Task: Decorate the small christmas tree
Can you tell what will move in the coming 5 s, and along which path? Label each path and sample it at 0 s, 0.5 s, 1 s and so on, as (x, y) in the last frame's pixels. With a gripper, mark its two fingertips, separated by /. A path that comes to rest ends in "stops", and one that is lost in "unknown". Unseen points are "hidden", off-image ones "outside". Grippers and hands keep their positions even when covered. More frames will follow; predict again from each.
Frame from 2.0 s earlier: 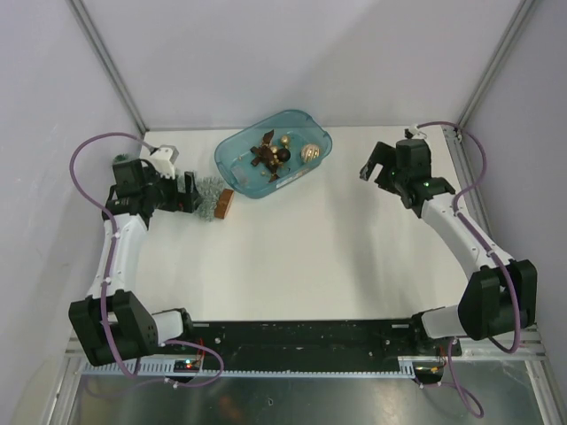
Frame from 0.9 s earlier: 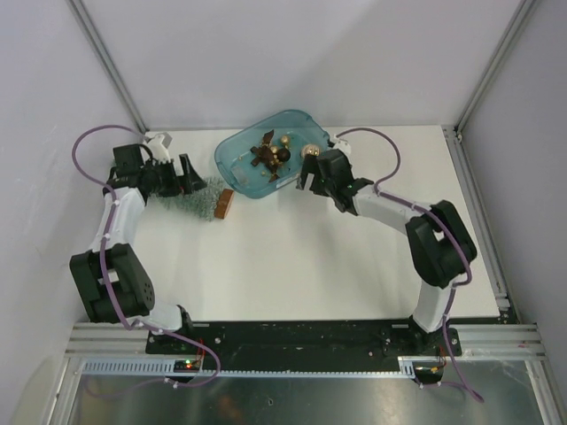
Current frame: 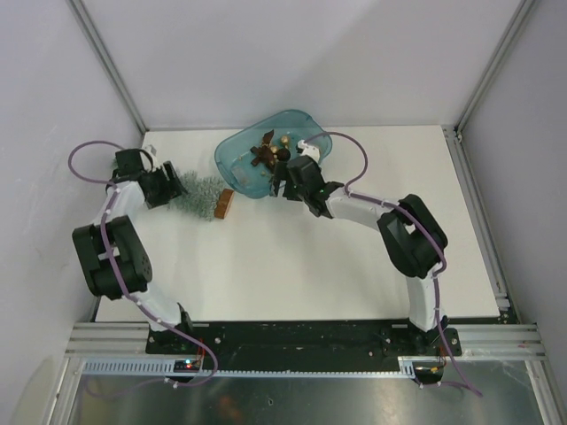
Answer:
small frosted christmas tree: (192, 193) (193, 184) (259, 188) (289, 191) (295, 197) (298, 211) (299, 210) (299, 211) (298, 212) (301, 209) (316, 193)
robot's left gripper: (168, 201)/(186, 193) (184, 187)/(184, 187) (238, 195)/(238, 195) (276, 209)/(276, 209) (285, 207)/(285, 207) (287, 206)/(287, 206) (286, 189)/(301, 203) (308, 162)/(324, 176) (312, 187)/(319, 194) (318, 187)/(318, 187) (326, 164)/(326, 164)
robot's right gripper: (272, 187)/(298, 190) (274, 183)/(299, 186) (284, 184)/(309, 187) (318, 180)/(341, 183) (316, 183)/(338, 185) (311, 184)/(333, 185) (327, 189)/(352, 195) (361, 183)/(386, 192) (363, 187)/(387, 196) (363, 189)/(387, 197) (362, 185)/(385, 192)

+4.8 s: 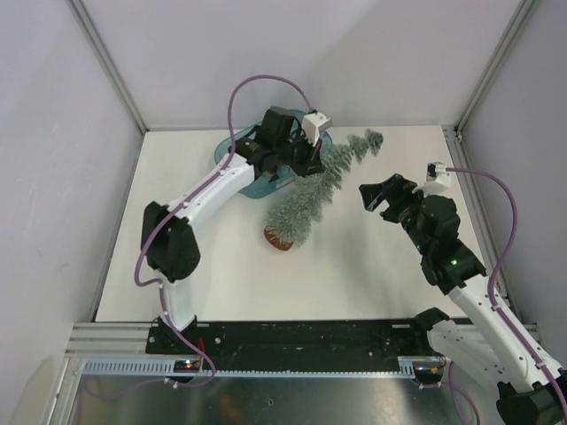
small frosted christmas tree: (314, 193) (320, 192) (311, 189) (301, 187) (292, 186) (289, 183) stops
blue plastic ornament tub: (273, 154) (273, 154) (273, 154) (273, 154) (273, 154) (273, 154) (273, 154) (273, 154) (273, 154) (270, 156) (247, 175)
wire string lights with battery box: hidden hidden hidden hidden hidden hidden hidden hidden (243, 171) (240, 173) (219, 197)
robot's left gripper: (324, 170)/(324, 170) (322, 177)/(322, 177) (301, 190)/(307, 196) (289, 187)/(306, 203) (277, 194)/(297, 214) (266, 205)/(286, 225) (245, 195)/(267, 215) (210, 186)/(234, 195) (215, 164)/(240, 166) (208, 172)/(228, 172) (186, 201)/(207, 200)
robot's right gripper: (363, 186)/(386, 193) (361, 183)/(384, 190) (349, 188)/(373, 191) (346, 187)/(370, 189) (339, 188)/(363, 190) (335, 187)/(360, 189) (335, 186)/(359, 188) (339, 182)/(364, 185) (341, 183)/(366, 186) (339, 185)/(364, 188) (339, 188)/(363, 191)

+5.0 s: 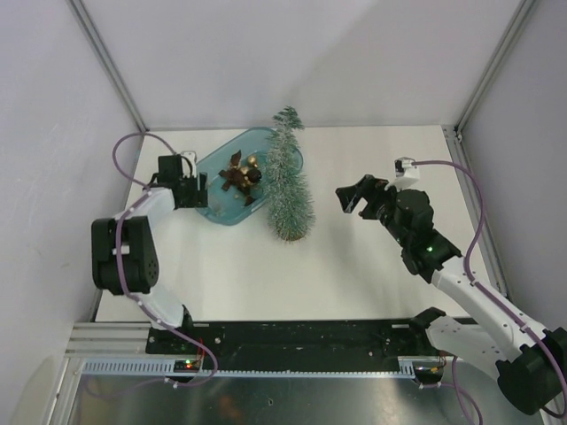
robot's left gripper: (184, 202)/(206, 202) (173, 161)/(202, 167) (215, 164)/(234, 178) (214, 154)/(227, 165) (212, 155)/(222, 165) (213, 155)/(223, 166) (214, 155)/(229, 172) (219, 163)/(231, 178) (217, 160)/(228, 173) (216, 165)/(225, 176) (216, 166)/(224, 175)

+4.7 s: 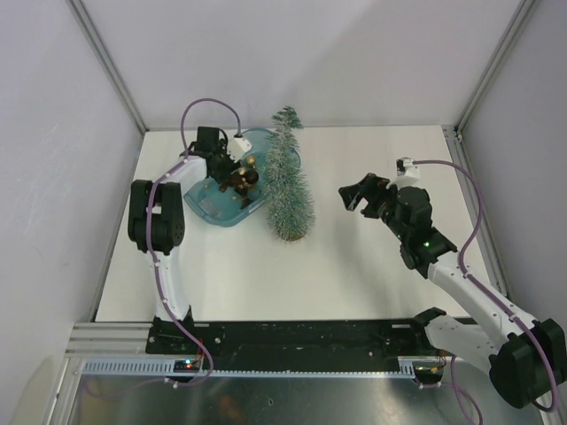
wire string lights with battery box: (212, 200) (212, 200) (212, 199) (212, 198) (207, 184) (206, 167) (197, 141) (176, 118) (129, 164) (81, 213) (104, 161)
robot's left gripper: (216, 164)/(225, 176) (215, 171)/(220, 177) (208, 173)/(208, 174) (204, 172)/(204, 172) (203, 133)/(203, 133) (208, 82)/(208, 82) (163, 31)/(163, 31) outside outside outside outside
robot's right gripper: (341, 189)/(364, 193) (339, 190)/(362, 194) (338, 191)/(361, 194) (338, 191)/(361, 194) (339, 189)/(362, 193) (343, 187)/(366, 190) (347, 188)/(369, 191) (342, 192)/(365, 193) (335, 198)/(358, 196) (306, 224)/(332, 216) (299, 217)/(321, 211)

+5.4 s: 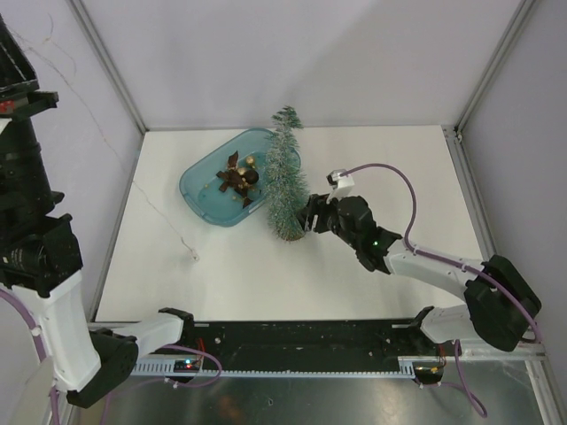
small frosted christmas tree: (287, 182) (287, 182) (286, 183) (295, 195) (298, 201) (308, 208) stops
wire string lights with battery box: (115, 156) (123, 158) (131, 161) (133, 156) (133, 161) (140, 160) (164, 156) (192, 153) (208, 162) (224, 170) (233, 171)
robot's left gripper: outside outside outside outside outside outside (86, 2)/(86, 2) (148, 18)/(148, 18) (189, 52)/(189, 52) (196, 72)/(196, 73) (196, 81)/(198, 83)
robot's right gripper: (295, 212)/(312, 208) (299, 209)/(300, 209) (301, 212)/(301, 212) (310, 223)/(310, 223) (315, 235)/(315, 235) (324, 244)/(324, 244) (318, 249)/(337, 244) (332, 220)/(357, 211) (269, 159)/(299, 134) (199, 152)/(223, 123) (217, 126)/(217, 126)

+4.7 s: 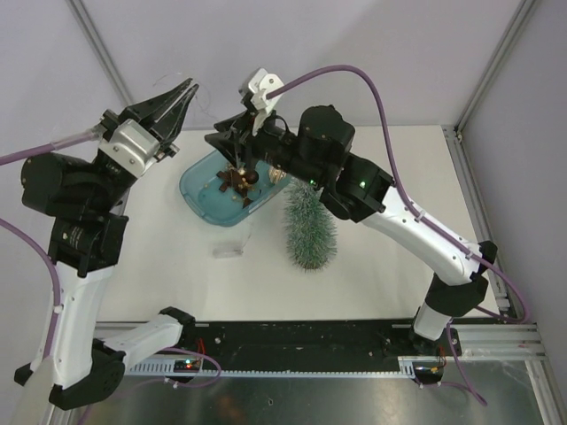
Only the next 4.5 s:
wire string lights with battery box: (230, 173) (236, 170) (240, 165) (245, 161) (250, 158) (265, 155) (286, 170) (307, 179) (334, 183) (350, 183)
robot's left gripper: (195, 79)/(197, 81) (189, 75)/(201, 86) (169, 78)/(215, 113) (190, 137)/(227, 165) (248, 184)/(269, 206) (257, 189)/(265, 195) (231, 181)/(255, 195) (222, 180)/(246, 199) (229, 167)/(251, 192) (232, 167)/(253, 192)
robot's right gripper: (207, 136)/(215, 126) (220, 125)/(220, 125) (234, 104)/(234, 104) (244, 94)/(244, 94) (252, 85)/(252, 85) (273, 72)/(273, 72) (314, 107)/(314, 107) (362, 118)/(362, 118) (410, 134)/(410, 134) (433, 132)/(433, 132)

